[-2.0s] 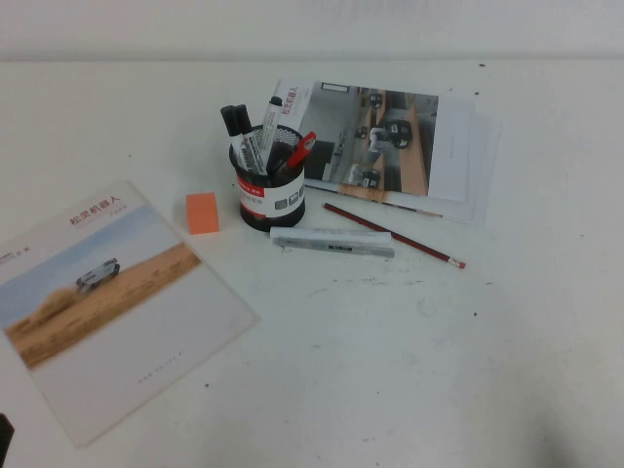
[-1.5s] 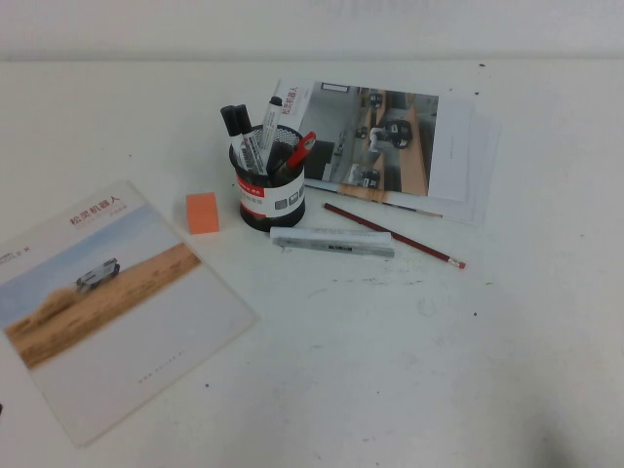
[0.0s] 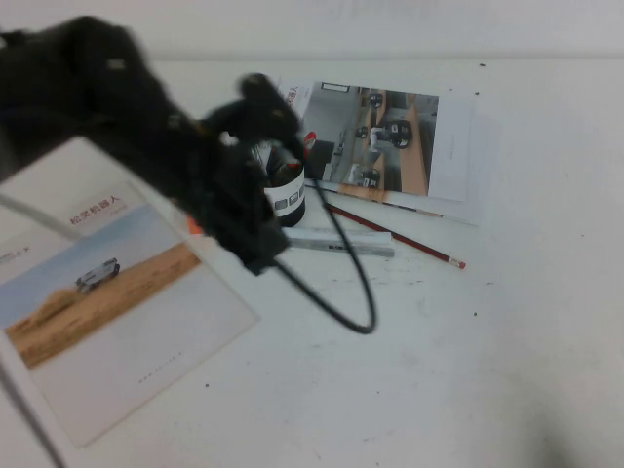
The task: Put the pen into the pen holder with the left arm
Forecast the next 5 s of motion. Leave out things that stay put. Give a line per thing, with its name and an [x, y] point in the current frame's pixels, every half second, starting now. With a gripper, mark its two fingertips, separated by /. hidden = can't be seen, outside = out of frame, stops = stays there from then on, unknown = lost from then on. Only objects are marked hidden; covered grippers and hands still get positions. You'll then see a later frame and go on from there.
grey pen: [333, 247] [333, 247] [333, 247] [333, 247] [334, 247] [334, 253] [330, 264] [335, 244] [346, 205] [358, 165] [312, 82]
robot's left gripper: [280, 244]/[280, 244] [351, 251]/[351, 251] [341, 242]/[339, 266] [343, 237]/[342, 262] [338, 242]/[336, 266] [337, 250]/[335, 273] [336, 260]/[336, 280] [331, 267]/[331, 285] [332, 273]/[332, 276] [356, 191]/[357, 195] outside

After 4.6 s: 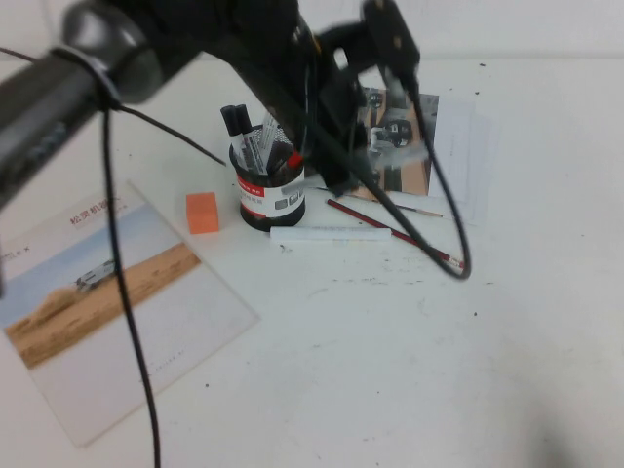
grey pen: [360, 157] [301, 64] [258, 20] [239, 50] [236, 79] [257, 105] [262, 130] [260, 144] [256, 154] stops
robot's left gripper: [358, 162]/[359, 166] outside outside [233, 66]/[238, 68] [246, 71]/[250, 72] [258, 108]/[262, 109] [257, 120]/[264, 122] [238, 99]/[260, 103] [131, 93]/[131, 93] [57, 263]/[58, 263] outside

